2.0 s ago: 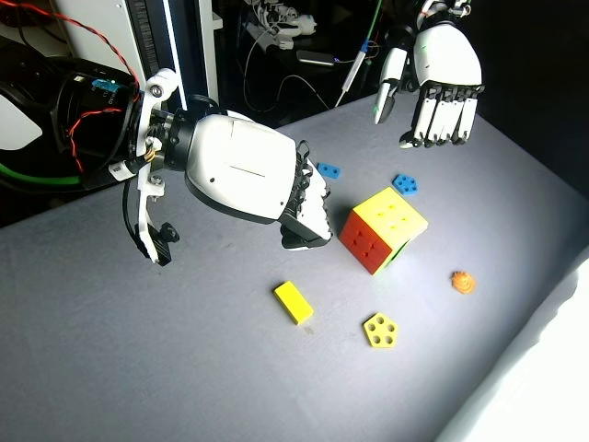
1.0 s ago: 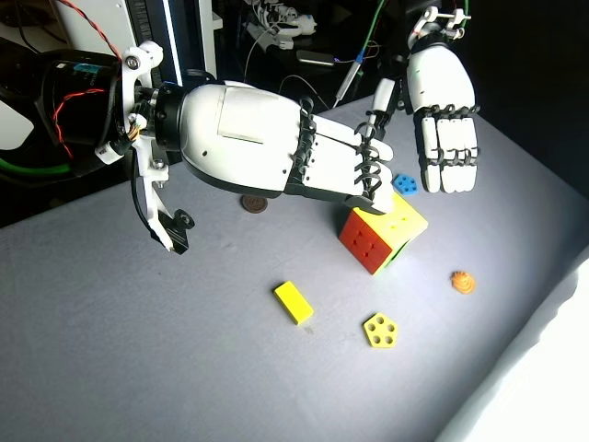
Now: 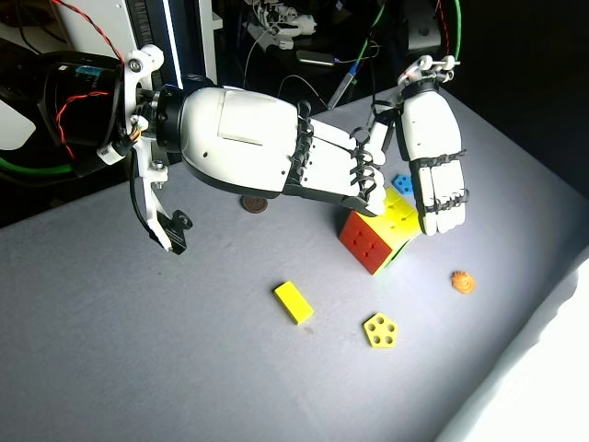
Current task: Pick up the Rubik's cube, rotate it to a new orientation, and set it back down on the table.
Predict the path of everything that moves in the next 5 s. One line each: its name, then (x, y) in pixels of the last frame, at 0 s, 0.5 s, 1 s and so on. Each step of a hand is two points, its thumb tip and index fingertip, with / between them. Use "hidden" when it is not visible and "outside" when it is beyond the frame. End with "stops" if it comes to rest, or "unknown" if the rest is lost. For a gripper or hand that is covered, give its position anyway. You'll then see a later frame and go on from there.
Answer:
Rubik's cube: (383, 230) (383, 230) (383, 230) (383, 230) (383, 231) (384, 233) (384, 233) (382, 231) (376, 224) (376, 213) (371, 203)
left robot hand: (296, 146)/(384, 160) (296, 146)/(382, 163) (296, 146)/(382, 165) (297, 147)/(384, 165) (297, 147)/(386, 163) (297, 147)/(385, 165) (296, 148)/(384, 166) (294, 148)/(382, 165) (294, 146)/(380, 157) (300, 155)/(377, 169) (304, 163)/(370, 183)
right robot hand: (365, 171)/(429, 233) (366, 179)/(429, 242) (368, 184)/(427, 251) (371, 186)/(429, 255) (374, 189)/(428, 259) (375, 191)/(428, 264) (376, 191)/(427, 264) (374, 190)/(421, 260) (367, 186)/(410, 253) (359, 178)/(412, 242) (350, 168)/(407, 234)

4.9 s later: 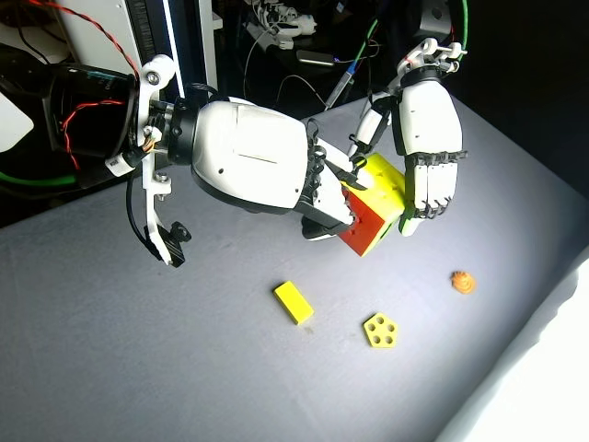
Rubik's cube: (370, 203) (375, 203) (378, 203) (378, 203) (380, 203) (386, 203) (391, 203) (395, 203) (394, 204) (393, 204) (387, 205)
left robot hand: (302, 163)/(370, 183) (312, 165)/(371, 180) (317, 164)/(369, 176) (314, 163)/(362, 174) (308, 168)/(351, 180) (313, 175)/(348, 190) (320, 178)/(357, 189) (326, 181)/(364, 191) (319, 187)/(356, 202) (311, 191)/(350, 212) (301, 190)/(346, 220)
right robot hand: (349, 168)/(406, 234) (353, 168)/(413, 233) (357, 168)/(417, 233) (357, 171)/(417, 233) (355, 176)/(420, 233) (361, 177)/(427, 233) (364, 179)/(433, 233) (368, 180)/(439, 233) (368, 179)/(439, 233) (367, 179)/(437, 233) (362, 178)/(429, 233)

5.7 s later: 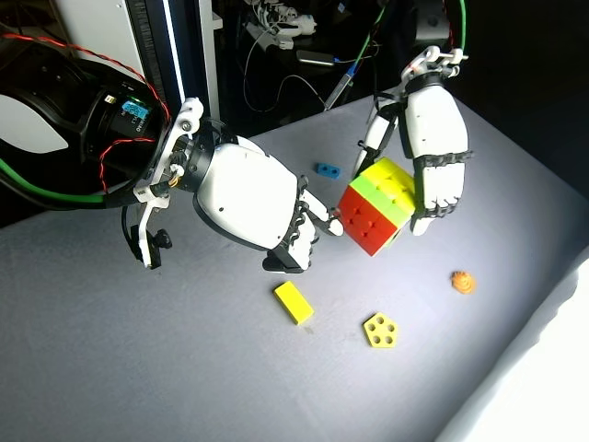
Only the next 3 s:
Rubik's cube: (378, 205) (367, 208) (369, 213) stops
left robot hand: (287, 189)/(341, 231) (291, 186)/(345, 228) (294, 184)/(355, 222) (296, 185)/(357, 220) (293, 186)/(351, 222) (292, 186)/(351, 222) (290, 185)/(352, 217)
right robot hand: (355, 178)/(417, 234) (349, 180)/(400, 236) (351, 186)/(401, 239) (348, 188)/(399, 240) (343, 187)/(403, 240) (327, 178)/(406, 236) (334, 163)/(423, 226)

